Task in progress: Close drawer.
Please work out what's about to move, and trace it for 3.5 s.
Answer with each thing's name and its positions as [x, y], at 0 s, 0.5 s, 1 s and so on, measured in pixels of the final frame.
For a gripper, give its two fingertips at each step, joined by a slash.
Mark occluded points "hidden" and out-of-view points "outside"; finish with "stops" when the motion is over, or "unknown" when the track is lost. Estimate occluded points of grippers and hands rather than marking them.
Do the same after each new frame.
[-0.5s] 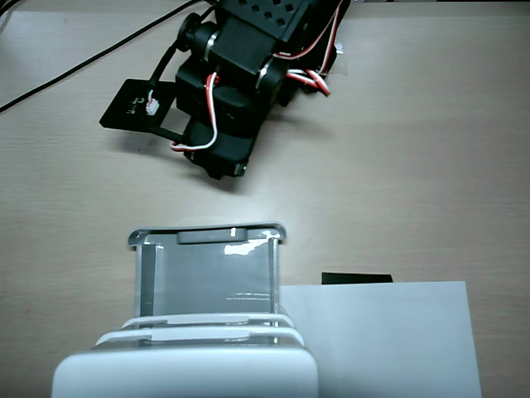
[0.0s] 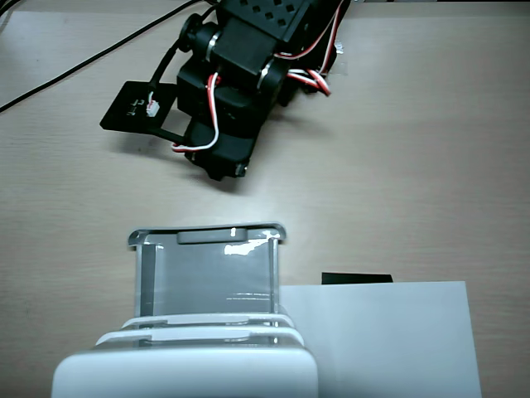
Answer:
translucent gray drawer: [207, 286] [207, 286] [207, 286] [208, 302] [210, 329] [212, 356] [213, 363] [213, 363]
gripper: [218, 175]/[218, 176] [219, 178]/[218, 179] [218, 180]/[218, 181] [219, 199]/[218, 200] [216, 226]/[216, 227] [213, 304]/[213, 304] [197, 290]/[197, 291] [198, 247]/[198, 248]

